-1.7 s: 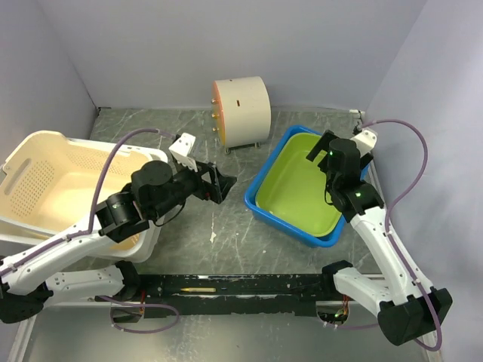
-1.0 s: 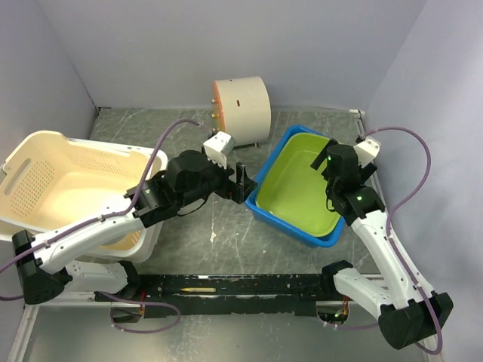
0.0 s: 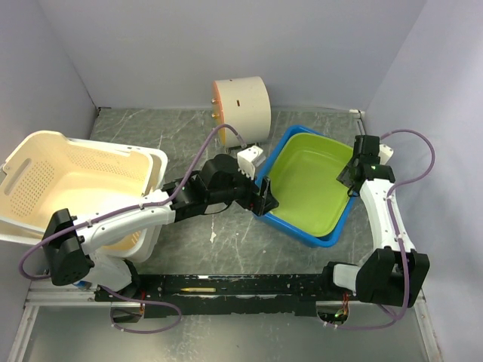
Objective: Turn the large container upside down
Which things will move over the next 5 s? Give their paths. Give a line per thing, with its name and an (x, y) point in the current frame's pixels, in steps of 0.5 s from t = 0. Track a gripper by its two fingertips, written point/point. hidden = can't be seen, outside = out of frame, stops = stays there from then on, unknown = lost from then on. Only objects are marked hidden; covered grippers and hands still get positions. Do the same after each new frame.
lime green tub: (309, 185) (309, 185) (309, 185) (309, 185) (298, 195) (282, 205) (275, 207) (275, 207) (275, 207) (277, 205) (286, 187)
large blue tub: (306, 187) (306, 187) (306, 187) (306, 187) (294, 196) (278, 207) (272, 209) stops
robot's left gripper: (259, 190)/(278, 204) (257, 192)/(276, 206) (273, 190)/(294, 200) (261, 205)/(284, 218) (250, 159)/(278, 171) (230, 147)/(260, 155) (248, 159)/(277, 171) (261, 172)/(288, 185) (259, 176)/(286, 189) (259, 176)/(286, 189) (237, 164)/(263, 173)
robot's right gripper: (346, 182)/(358, 190) (331, 177)/(340, 184) (327, 174)/(341, 184) (302, 175)/(320, 184) (241, 215)/(259, 213) (206, 212)/(228, 203) (312, 180)/(339, 192) (322, 188)/(336, 194) (321, 190)/(330, 194) (328, 192)/(330, 193) (337, 169)/(338, 170)

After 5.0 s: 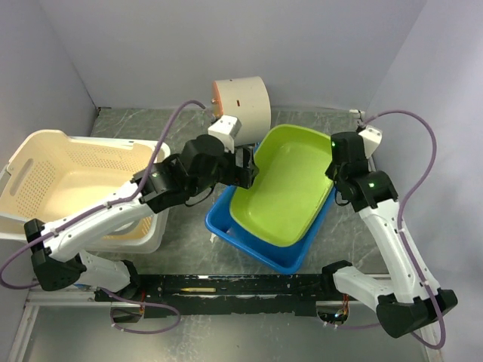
lime green tub: (287, 185) (291, 179) (292, 174) (283, 174) (277, 175) (275, 173) (267, 178) (265, 181) (264, 185) (266, 190) (269, 187)
robot's left gripper: (233, 162)/(259, 171) (243, 173)/(267, 184) (240, 165)/(263, 179) (225, 157)/(249, 170) (227, 161)/(247, 171) (230, 160)/(230, 161) (230, 158)/(230, 158) (232, 158)/(233, 158) (235, 161)/(235, 161) (244, 167)/(245, 167) (245, 168)/(249, 169)
robot's right gripper: (338, 167)/(340, 168) (351, 152)/(353, 153) (343, 148)/(345, 148) (332, 143)/(334, 143) (328, 145)/(329, 146) (326, 145)/(328, 145) (306, 143)/(337, 149) (276, 144)/(298, 147) (269, 148)/(286, 159) (242, 145)/(251, 152) (247, 148)/(248, 149)

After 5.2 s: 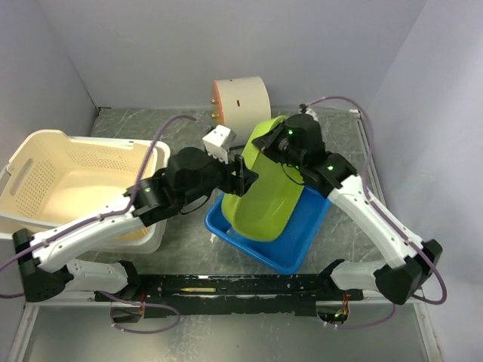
lime green tub: (269, 179) (327, 117) (383, 88) (377, 96) (351, 106) (324, 120) (318, 108) (326, 121) (327, 133) (323, 128) (319, 135)
large blue tub: (272, 209) (272, 209) (273, 209) (271, 210) (255, 213) stops
robot's left gripper: (238, 164)/(257, 173) (234, 167)/(253, 175) (262, 222)/(277, 234) (231, 233)/(247, 244) (194, 215)/(212, 221) (217, 190)/(236, 199) (227, 186)/(245, 195) (231, 187)/(249, 195) (234, 191)/(252, 199) (234, 197)/(252, 206) (233, 197)/(252, 206)
robot's right gripper: (255, 141)/(257, 142) (303, 84)/(305, 85) (343, 57)/(346, 58) (340, 66)/(342, 67) (337, 80)/(339, 81) (324, 91)/(325, 92) (333, 90)/(333, 90) (345, 115)/(345, 116) (346, 141)/(345, 146) (342, 138)/(342, 146) (337, 149)/(342, 171)

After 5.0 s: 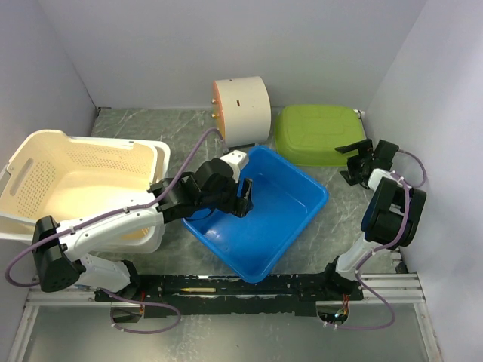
large blue tub: (255, 213) (255, 213) (255, 213) (254, 212) (256, 209) (266, 203) (274, 199) (269, 193) (260, 191) (248, 192) (247, 191)
robot's left gripper: (233, 197)/(252, 206) (238, 194)/(263, 207) (282, 229)/(302, 249) (277, 240)/(289, 250) (283, 242)/(288, 246) (288, 210)/(293, 211) (288, 193)/(292, 193) (271, 181)/(274, 178) (255, 177)/(256, 173) (237, 178)/(238, 174) (235, 178)/(237, 175)
robot's right gripper: (337, 149)/(342, 171) (327, 137)/(341, 158) (349, 112)/(372, 134) (356, 112)/(380, 134) (360, 113)/(387, 135) (370, 105)/(397, 129) (371, 104)/(398, 128) (369, 104)/(395, 127) (319, 125)/(344, 137) (290, 148)/(304, 155) (289, 144)/(302, 151)

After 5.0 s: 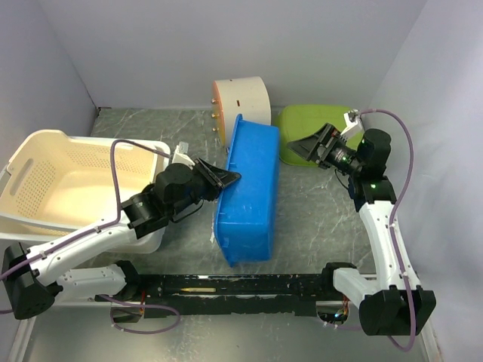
large blue tub: (248, 191) (243, 187) (242, 186) (239, 186) (239, 186) (240, 184) (247, 187) (254, 208) (257, 216) (257, 216) (266, 216)
robot's left gripper: (235, 178)/(237, 175) (227, 175)/(231, 170) (215, 182)/(228, 171) (216, 176)/(223, 170) (217, 176)/(223, 171) (214, 174)/(220, 169) (214, 173)/(220, 168) (201, 226)/(211, 225) (196, 212)/(218, 208) (201, 198)/(226, 192) (223, 204)/(244, 201)
robot's right gripper: (289, 144)/(302, 151) (294, 148)/(311, 159) (287, 167)/(302, 182) (276, 186)/(283, 203) (274, 186)/(270, 206) (276, 181)/(270, 201) (293, 184)/(284, 204) (299, 169)/(304, 182) (304, 171)/(316, 185) (286, 165)/(306, 174) (277, 176)/(298, 184)

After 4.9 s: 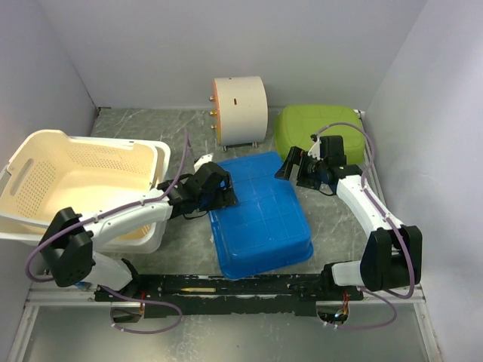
large blue tub: (260, 216) (284, 219) (295, 219) (307, 218) (333, 216) (350, 214) (350, 214) (350, 214) (356, 212) stops
robot's left gripper: (214, 204)/(237, 200) (243, 206)/(264, 206) (258, 210)/(279, 213) (259, 220)/(279, 224) (300, 218)/(317, 223) (313, 216)/(329, 222) (286, 208)/(305, 218) (240, 180)/(265, 190) (181, 155)/(213, 156) (146, 168)/(178, 164) (137, 157)/(164, 153)
robot's right gripper: (276, 175)/(297, 183) (296, 180)/(320, 189) (308, 174)/(334, 186) (317, 158)/(343, 173) (321, 149)/(348, 165) (326, 148)/(352, 165) (316, 148)/(344, 160) (279, 179)/(303, 188) (292, 187)/(318, 195) (284, 176)/(309, 184) (281, 173)/(305, 181)

